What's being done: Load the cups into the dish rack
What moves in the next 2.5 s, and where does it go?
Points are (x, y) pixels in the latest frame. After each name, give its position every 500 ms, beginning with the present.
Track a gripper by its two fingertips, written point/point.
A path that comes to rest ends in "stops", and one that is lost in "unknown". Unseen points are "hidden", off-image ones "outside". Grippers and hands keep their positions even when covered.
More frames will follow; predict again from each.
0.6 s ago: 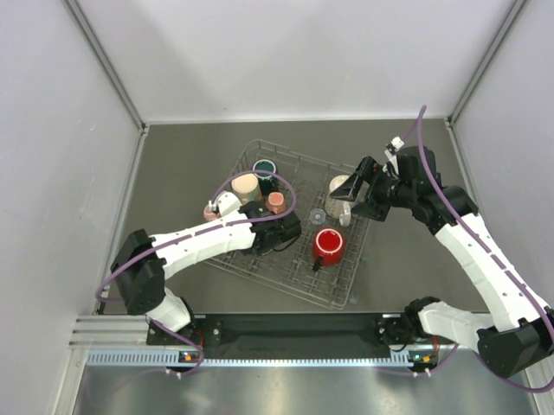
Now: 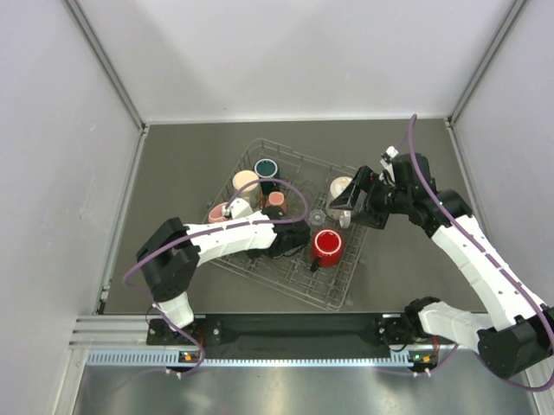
pink mug: (222, 220) (225, 220) (229, 225) (235, 233) (238, 237) (238, 237)
robot's left gripper: (243, 245)/(246, 241) (242, 246)/(245, 243) (241, 255)/(252, 246) (244, 256)/(261, 240) (246, 235)/(269, 219) (245, 205)/(266, 191)
robot's right gripper: (332, 205)/(351, 218) (331, 206)/(351, 219) (332, 210)/(352, 223) (332, 210)/(352, 223) (330, 209)/(353, 221) (337, 202)/(362, 210)

